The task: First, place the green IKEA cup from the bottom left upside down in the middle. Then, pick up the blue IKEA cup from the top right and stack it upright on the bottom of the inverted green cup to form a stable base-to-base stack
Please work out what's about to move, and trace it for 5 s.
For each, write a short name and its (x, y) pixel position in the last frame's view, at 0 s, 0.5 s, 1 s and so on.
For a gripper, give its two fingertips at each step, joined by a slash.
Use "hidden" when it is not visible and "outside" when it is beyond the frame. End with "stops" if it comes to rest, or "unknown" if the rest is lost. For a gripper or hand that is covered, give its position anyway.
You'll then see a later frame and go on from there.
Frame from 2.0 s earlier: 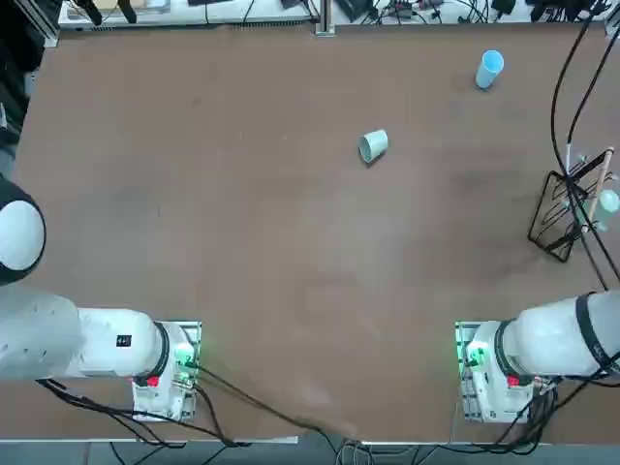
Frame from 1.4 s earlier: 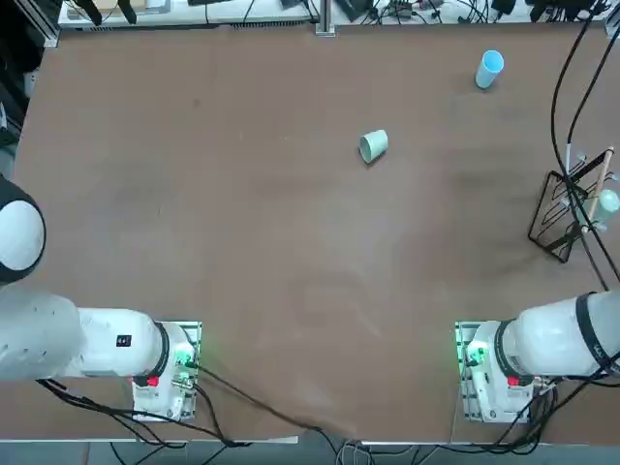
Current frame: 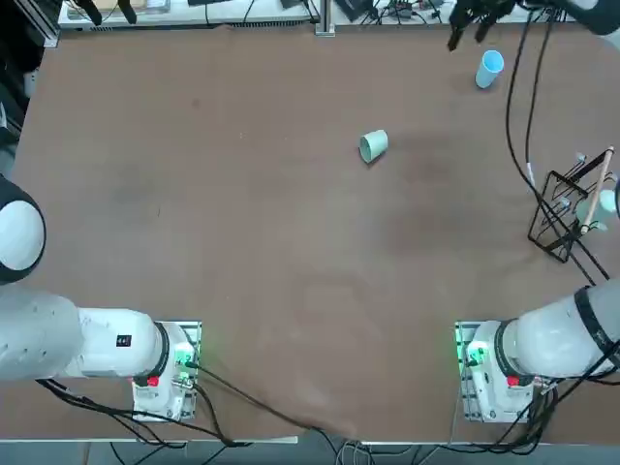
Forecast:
right gripper: (451, 49)/(479, 41) (428, 75)/(447, 55) (416, 92)/(423, 65) (404, 113)/(398, 86) (393, 129)/(382, 105) (386, 138)/(373, 116) (385, 142)/(372, 121) (386, 144)/(372, 123) (386, 146)/(373, 124) stops

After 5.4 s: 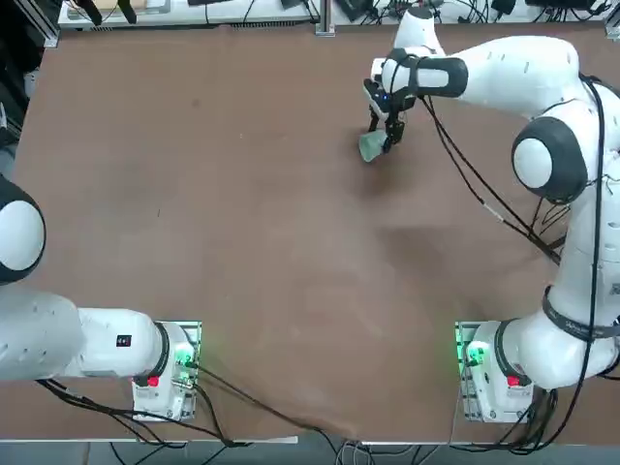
green cup: (373, 144) (373, 144) (373, 144) (373, 144) (373, 144) (375, 128) (387, 113) (414, 102) (445, 93) (462, 93) (461, 103)
right gripper: (386, 151)/(372, 131) (384, 153)/(371, 132) (384, 154)/(371, 133) (384, 153)/(372, 133) (384, 152)/(372, 133) (387, 137)/(374, 116) (398, 121)/(385, 101) (425, 109)/(412, 90) (458, 99)/(445, 81) (475, 98)/(461, 82) (473, 111)/(463, 92)

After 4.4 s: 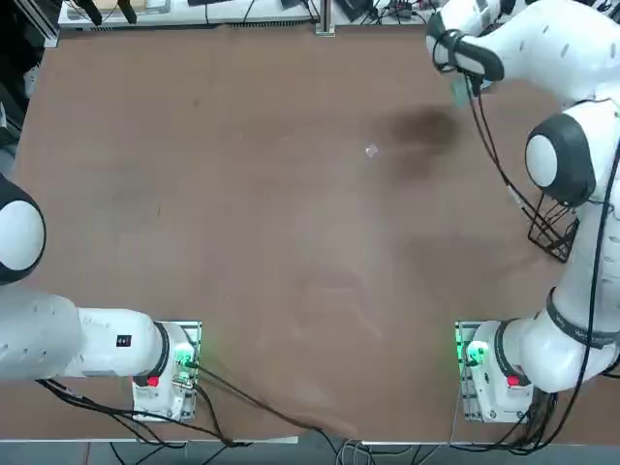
green cup: (462, 91) (461, 100) (462, 111) (464, 123) (465, 130) (466, 132) (469, 136) (473, 139) (472, 144) (461, 148) (461, 148)
right gripper: (476, 95)/(461, 79) (473, 108)/(462, 89) (472, 120)/(464, 101) (470, 131)/(467, 111) (467, 138)/(469, 118) (468, 140)/(470, 120) (472, 144)/(473, 124) (476, 147)/(477, 127) (476, 153)/(476, 133) (466, 157)/(465, 137) (463, 149)/(458, 127)

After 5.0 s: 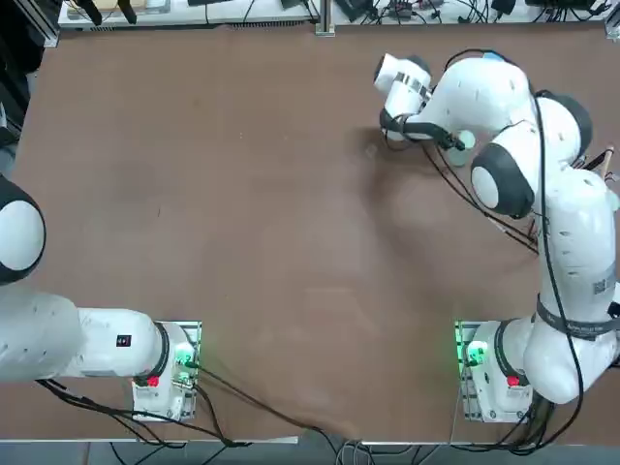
blue cup: (489, 69) hidden hidden (489, 69) (489, 69) (489, 69) (490, 69) (491, 65) (493, 54) (486, 57) (478, 78)
right gripper: (463, 149)/(458, 127) (462, 124)/(459, 100) (478, 97)/(475, 74) (490, 75)/(489, 54) (485, 73)/(492, 55) (476, 77)/(489, 60) (478, 80)/(490, 66) (482, 74)/(490, 62) (484, 60)/(493, 48) (477, 60)/(487, 49) (467, 81)/(479, 71)

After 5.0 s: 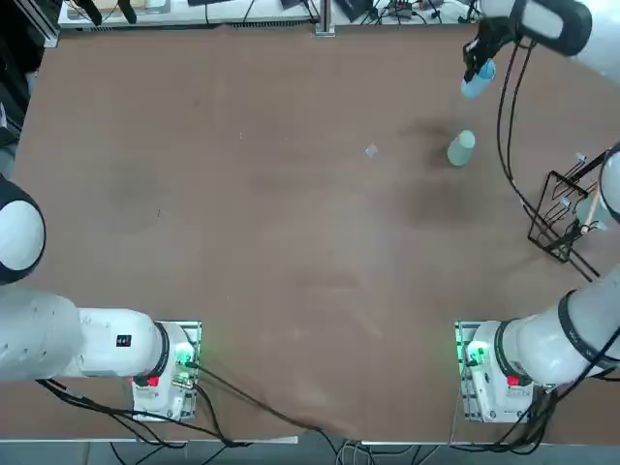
blue cup: (478, 78) (478, 113) (479, 120) (479, 124) (478, 125) stops
right gripper: (467, 81)/(479, 71) (466, 115)/(479, 105) (467, 122)/(480, 112) (467, 126)/(480, 116) (466, 127)/(479, 117) (465, 129)/(478, 118) (465, 129)/(477, 119) (464, 131)/(477, 120) (463, 133)/(476, 122) (458, 132)/(480, 122) (464, 102)/(491, 94)

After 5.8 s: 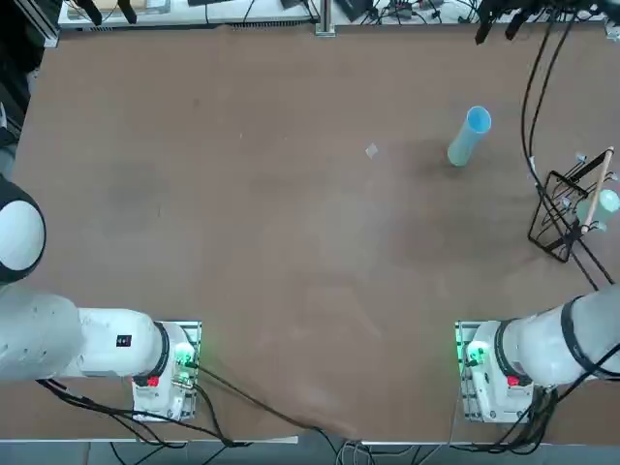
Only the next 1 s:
right gripper: (479, 43)/(510, 39) (505, 28)/(539, 30) (522, 35)/(558, 36)

